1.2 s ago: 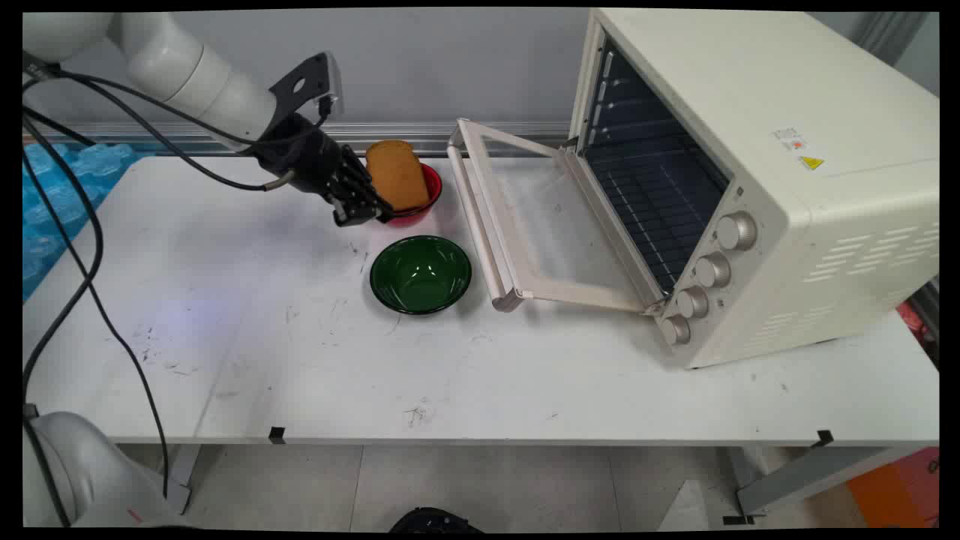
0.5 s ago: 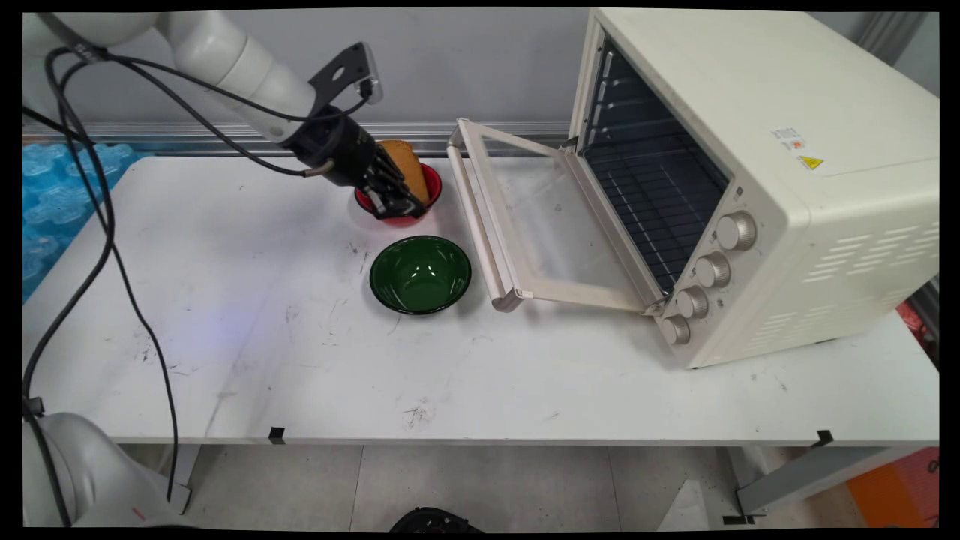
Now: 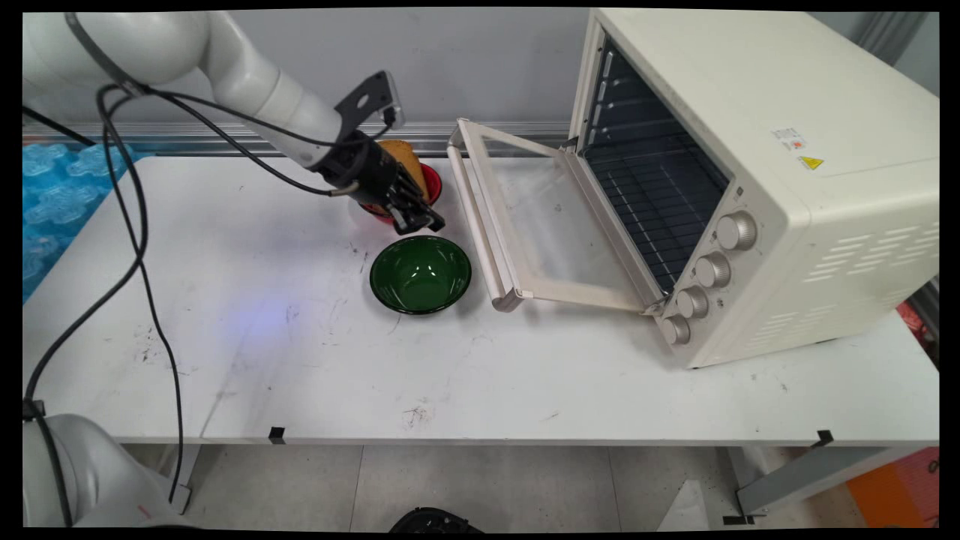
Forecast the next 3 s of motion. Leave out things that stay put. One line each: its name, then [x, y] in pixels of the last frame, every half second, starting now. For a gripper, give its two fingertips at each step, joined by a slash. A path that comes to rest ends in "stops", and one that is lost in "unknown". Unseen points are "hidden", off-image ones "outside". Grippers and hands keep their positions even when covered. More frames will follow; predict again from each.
toaster oven glass door: [546, 218] [546, 218] [546, 218] [558, 205] [570, 192] [591, 179] [612, 168]
black robot gripper: [442, 222]/[435, 229] [458, 225]/[451, 232] [474, 228]/[466, 235] [493, 207]/[486, 215] [513, 187]/[505, 194] [537, 164]/[529, 171] [557, 145]/[549, 153]

